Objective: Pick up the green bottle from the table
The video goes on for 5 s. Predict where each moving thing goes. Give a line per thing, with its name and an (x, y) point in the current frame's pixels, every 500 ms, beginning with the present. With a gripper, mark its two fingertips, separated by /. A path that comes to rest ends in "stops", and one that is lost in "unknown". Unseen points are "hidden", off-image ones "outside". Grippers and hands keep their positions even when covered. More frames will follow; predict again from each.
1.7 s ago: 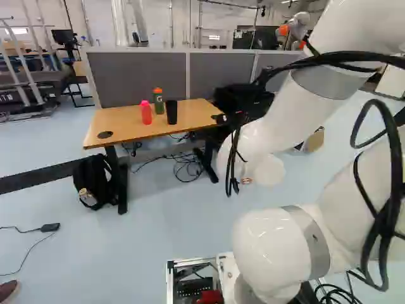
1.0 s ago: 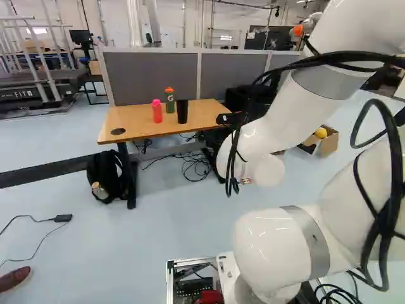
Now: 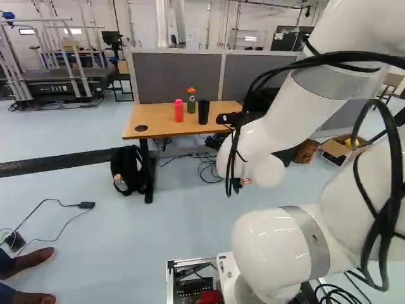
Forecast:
green bottle with orange cap: (191, 101) (196, 102) (200, 104) (202, 107) (204, 111) (205, 114) (206, 118) stops
black two-finger gripper: (207, 140)/(243, 140) (207, 140)/(243, 140) (207, 140)/(243, 140) (207, 140)/(243, 140) (207, 140)/(243, 140) (207, 140)/(243, 140) (207, 140)/(243, 140) (206, 137)/(242, 137) (206, 132)/(241, 132) (205, 123)/(239, 123) (203, 117)/(234, 117)

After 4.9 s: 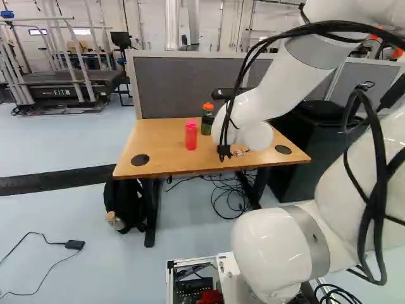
green bottle with orange cap: (207, 119) (207, 119) (207, 119) (207, 119) (207, 119) (207, 119) (207, 119) (207, 119) (206, 119) (207, 115) (208, 108)
black two-finger gripper: (203, 118)/(235, 118) (201, 112)/(231, 112) (199, 108)/(227, 108) (197, 105)/(223, 105) (195, 103)/(220, 103) (194, 105)/(218, 105) (193, 110)/(217, 110) (195, 112)/(214, 112) (199, 112)/(212, 112) (200, 109)/(213, 109) (200, 102)/(215, 102)

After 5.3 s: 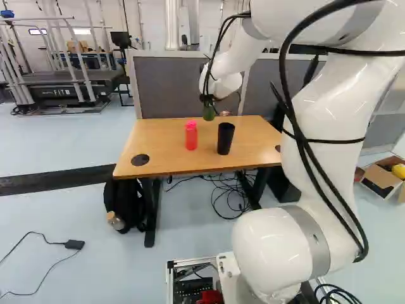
green bottle with orange cap: (209, 103) (213, 92) (216, 84) (218, 83) stops
black two-finger gripper: (201, 98)/(216, 98) (205, 88)/(220, 88) (209, 80)/(225, 80) (211, 79)/(227, 79) (212, 80)/(229, 80) stops

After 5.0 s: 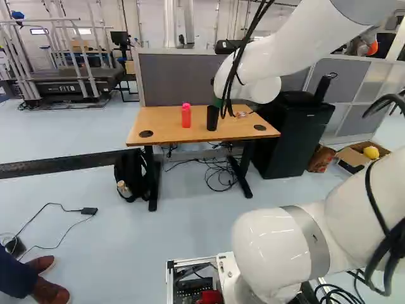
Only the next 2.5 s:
green bottle with orange cap: (221, 84) (221, 84) (221, 91) (222, 109) (223, 126) (224, 139)
black two-finger gripper: (212, 81)/(230, 81) (212, 81)/(230, 81) (212, 87)/(230, 87) (213, 104)/(231, 104) (214, 120)/(232, 120) (214, 132)/(233, 132)

